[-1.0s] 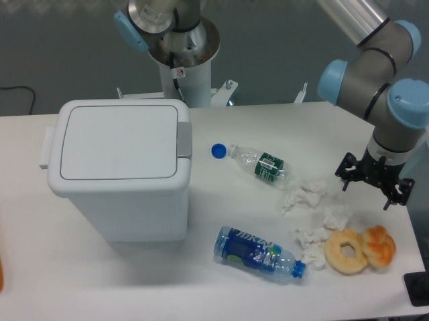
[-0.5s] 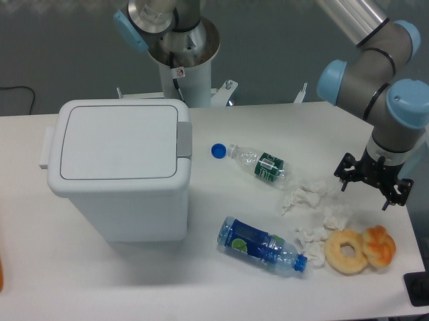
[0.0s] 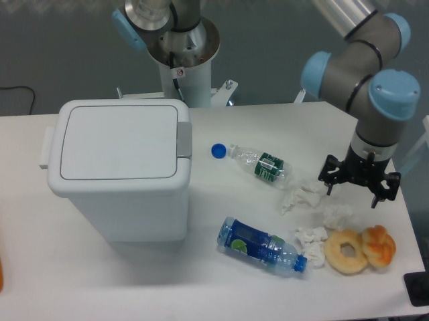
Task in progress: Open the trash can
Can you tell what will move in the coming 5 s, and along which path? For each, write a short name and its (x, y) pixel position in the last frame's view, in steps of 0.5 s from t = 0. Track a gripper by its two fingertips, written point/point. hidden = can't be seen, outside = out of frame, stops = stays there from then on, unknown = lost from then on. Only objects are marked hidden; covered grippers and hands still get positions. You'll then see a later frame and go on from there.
white trash can lid: (119, 142) (119, 142) (119, 142) (119, 142) (119, 142) (119, 142) (118, 142) (86, 128) (54, 114) stops
gripper: (373, 205)/(332, 194) (350, 193)/(305, 186) (312, 177)/(274, 173) (248, 159)/(248, 159) (198, 138)/(198, 138) (191, 140)/(191, 140) (190, 144)/(190, 144) (189, 145)/(189, 145) (198, 144)/(185, 141) (275, 157)/(230, 151) (329, 172)/(287, 168)

